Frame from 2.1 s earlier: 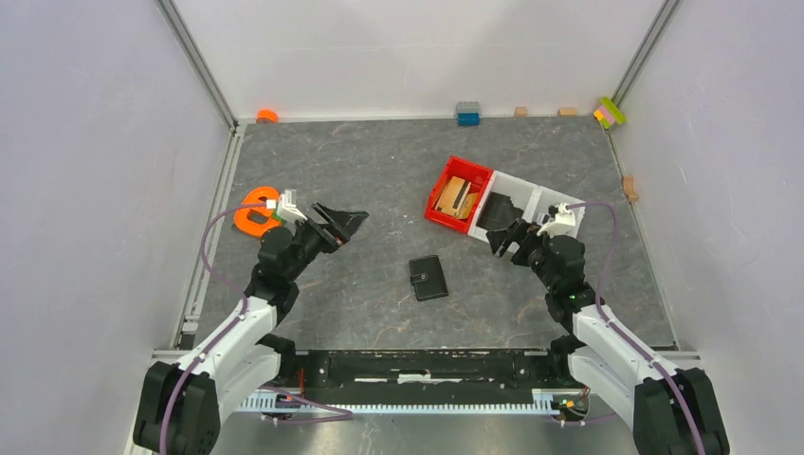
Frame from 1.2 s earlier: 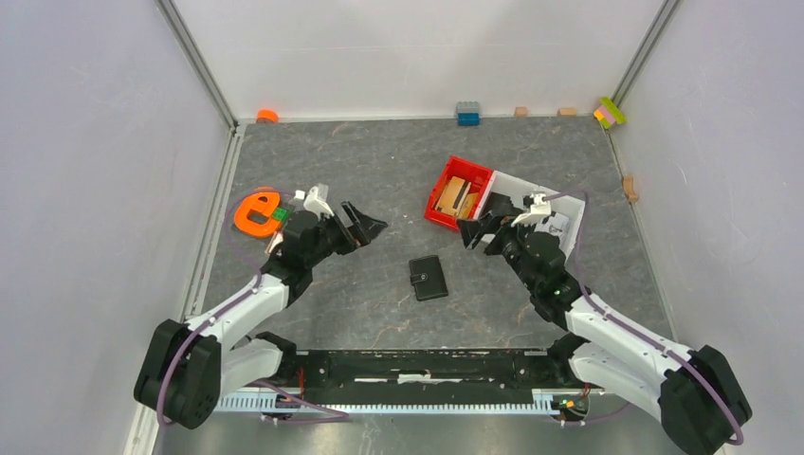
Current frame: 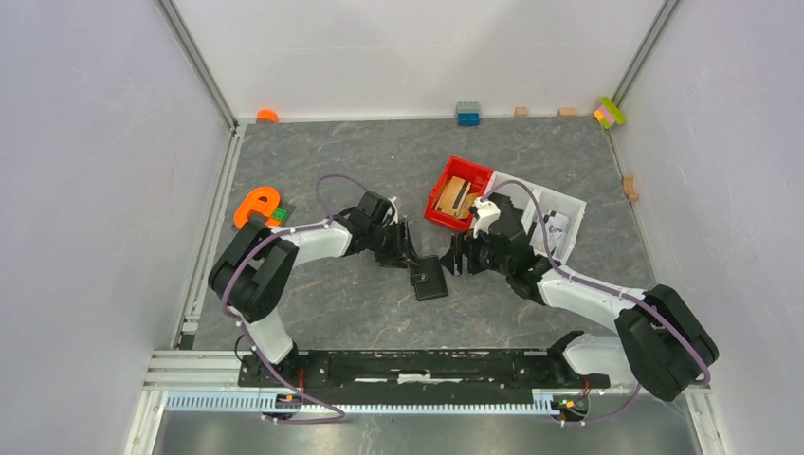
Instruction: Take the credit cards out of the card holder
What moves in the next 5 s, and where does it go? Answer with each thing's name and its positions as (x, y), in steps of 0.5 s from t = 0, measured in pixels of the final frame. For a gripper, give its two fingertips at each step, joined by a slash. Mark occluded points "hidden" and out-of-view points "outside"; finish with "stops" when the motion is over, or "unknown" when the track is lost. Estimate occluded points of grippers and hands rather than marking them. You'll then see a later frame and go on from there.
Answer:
black card holder: (428, 278) (421, 266) (414, 255) (419, 253) (426, 254) (430, 251) (434, 244) (432, 246) (432, 248) (446, 238) (448, 234)
robot's left gripper: (408, 266)/(419, 264) (412, 261)/(412, 261) (408, 244)/(408, 244) (408, 239)/(408, 239) (413, 248)/(413, 248) (407, 241)/(407, 241) (400, 241)/(413, 245) (425, 251)/(441, 260) (420, 249)/(431, 253) (412, 245)/(413, 245) (398, 245)/(420, 251)
robot's right gripper: (442, 259)/(464, 252) (438, 259)/(461, 250) (436, 259)/(458, 244) (437, 264)/(455, 242) (432, 275)/(441, 249) (437, 265)/(438, 261) (448, 249)/(451, 247) (444, 257)/(447, 254) (437, 260)/(440, 257) (452, 249)/(456, 247) (462, 241)/(466, 240)

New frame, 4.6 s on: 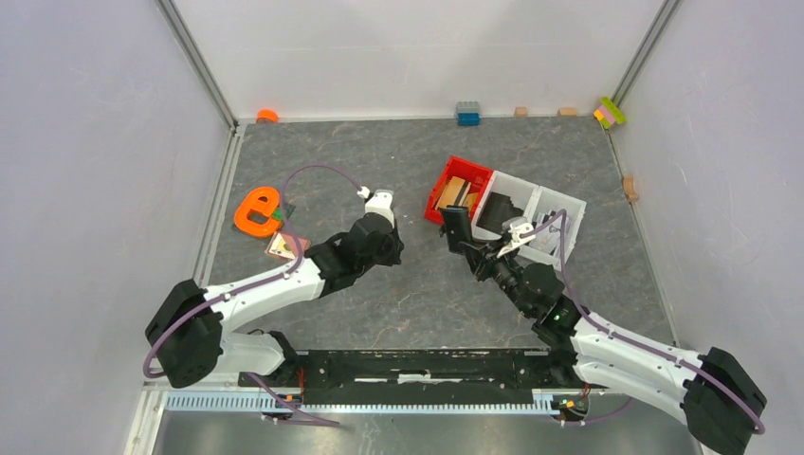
black card holder: (457, 229) (444, 236) (435, 241) (416, 251) (403, 258) (397, 257) (400, 258) (402, 260) (403, 260) stops
robot's left gripper: (400, 244)/(401, 244) (403, 243)/(424, 250) (417, 250)/(429, 254) (419, 250)/(419, 250) (420, 254)/(420, 254) (389, 239)/(389, 239) (380, 241)/(380, 241) (385, 249)/(385, 249) (387, 253)/(387, 253) (388, 259)/(388, 259) (382, 270)/(390, 271)
robot's right gripper: (461, 241)/(465, 239) (455, 246)/(458, 244) (443, 253)/(446, 250) (440, 253)/(459, 241) (438, 254)/(463, 240) (432, 262)/(456, 247) (432, 260)/(456, 244) (447, 253)/(465, 246) (435, 271)/(446, 266) (434, 265)/(444, 261) (436, 261)/(448, 256)

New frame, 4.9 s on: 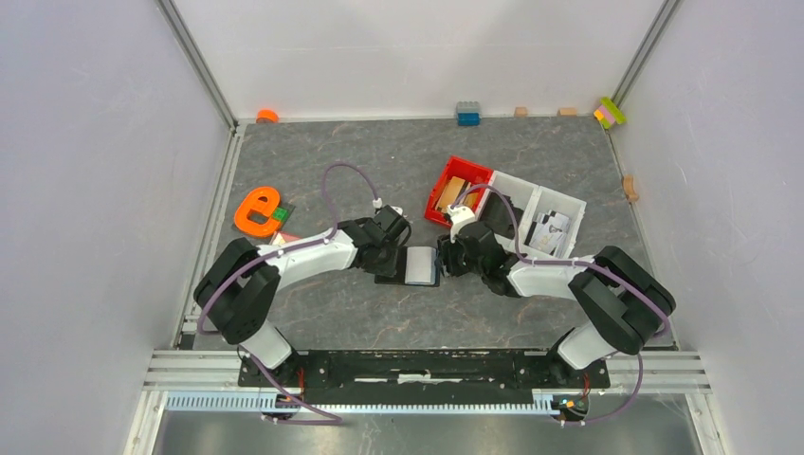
robot's left gripper: (382, 271)/(389, 272) (385, 261)/(417, 268) (397, 265)/(427, 277) (408, 271)/(420, 275) (408, 272)/(416, 274) (407, 271)/(432, 276) (405, 271)/(430, 276) (405, 270)/(429, 277) (406, 271)/(425, 276) (411, 272)/(414, 272) (412, 272)/(413, 272)
robot's right gripper: (436, 262)/(448, 256) (435, 256)/(453, 247) (465, 250)/(486, 246) (461, 251)/(482, 247) (442, 261)/(455, 256) (436, 266)/(444, 263) (436, 266)/(440, 264) (442, 263)/(443, 262) (450, 256)/(451, 255) (446, 262)/(452, 260) (432, 267)/(453, 260)

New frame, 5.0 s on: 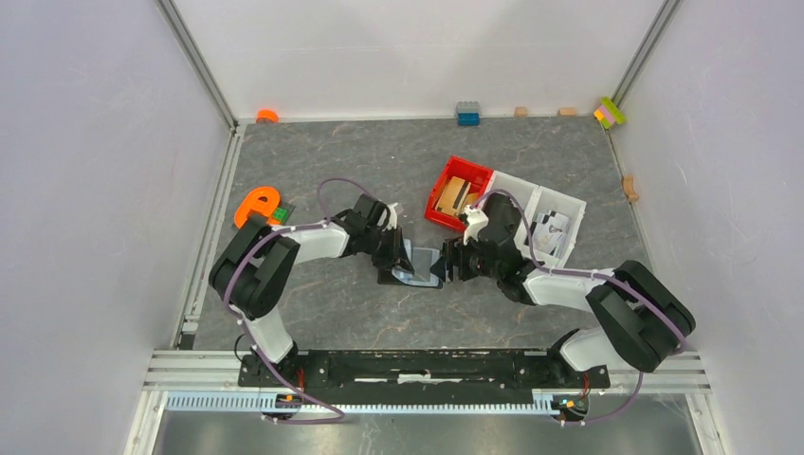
black card holder: (411, 266) (416, 257) (421, 248) (426, 239) (432, 248) (429, 249) (431, 251) (432, 252) (436, 251) stops
robot's left gripper: (411, 272)/(413, 272) (420, 258)/(420, 258) (422, 251)/(422, 251) (425, 248)/(425, 248) (432, 258)/(432, 258) (431, 257)/(431, 257) (429, 260)/(429, 260) (430, 263)/(430, 263) (423, 258)/(430, 259) (392, 251)/(415, 249) (402, 246)/(420, 249)
robot's right gripper: (432, 268)/(453, 261) (433, 263)/(454, 256) (431, 264)/(443, 255) (435, 261)/(439, 256) (436, 263)/(444, 253) (436, 264)/(445, 251) (443, 261)/(447, 251) stops

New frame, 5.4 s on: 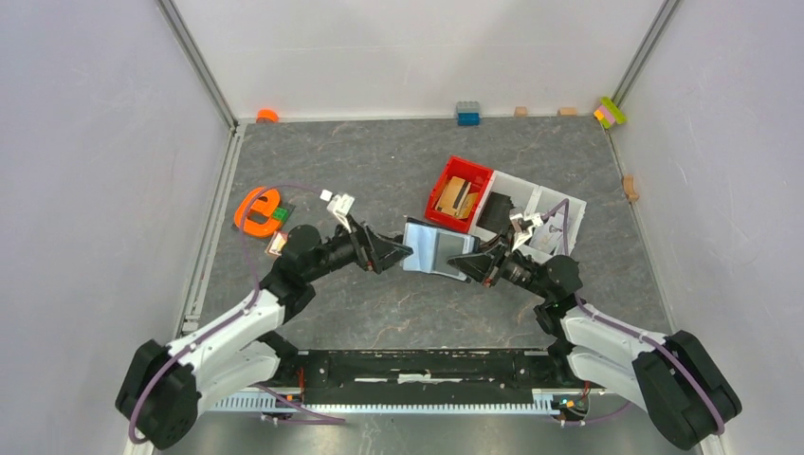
black card holder: (438, 249) (436, 251) (436, 253) (429, 252) (424, 251) (423, 251) (423, 253) (423, 254) (431, 255) (436, 260) (434, 266)
robot's left gripper: (396, 241)/(411, 249) (403, 247)/(414, 258) (418, 252)/(423, 256) (413, 254)/(413, 254) (409, 250)/(409, 250) (409, 251)/(409, 251) (414, 254)/(414, 254) (416, 257)/(416, 257) (417, 257)/(417, 257) (427, 263)/(427, 263) (425, 262)/(429, 263)
robot's right gripper: (448, 258)/(448, 256) (448, 259)/(449, 257) (447, 259)/(448, 257) (443, 261)/(449, 252) (443, 259)/(446, 255) (443, 258)/(444, 257) (437, 263)/(438, 262) stops

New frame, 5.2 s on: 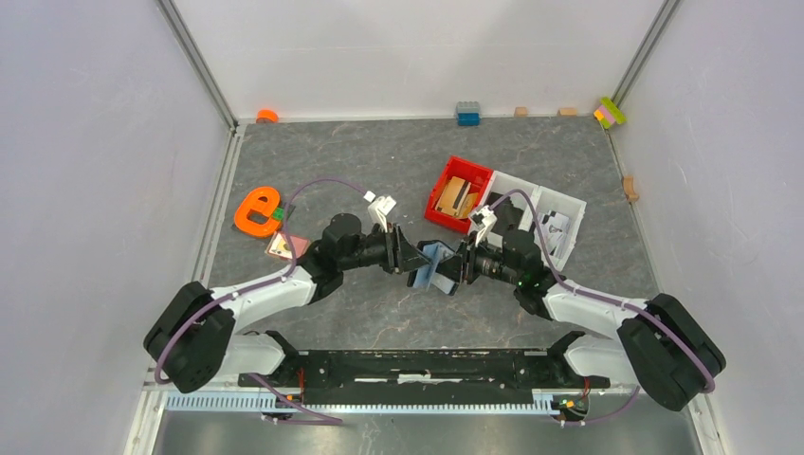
robot's left gripper: (426, 259)/(432, 261) (434, 266)/(446, 271) (427, 269)/(452, 284) (431, 264)/(453, 281) (420, 262)/(425, 265) (414, 263)/(414, 263) (412, 255)/(412, 255) (421, 257)/(421, 257) (422, 256)/(422, 256) (424, 257)/(424, 257) (428, 260)/(428, 260)
robot's right gripper: (433, 267)/(437, 264) (434, 270)/(435, 269) (434, 269)/(435, 268) (435, 269)/(437, 268) (435, 269)/(437, 268) (432, 267)/(443, 261) (442, 248)/(455, 239) (431, 259)/(437, 252) (428, 260)/(430, 255) (429, 261)/(433, 254) (432, 261)/(432, 260)

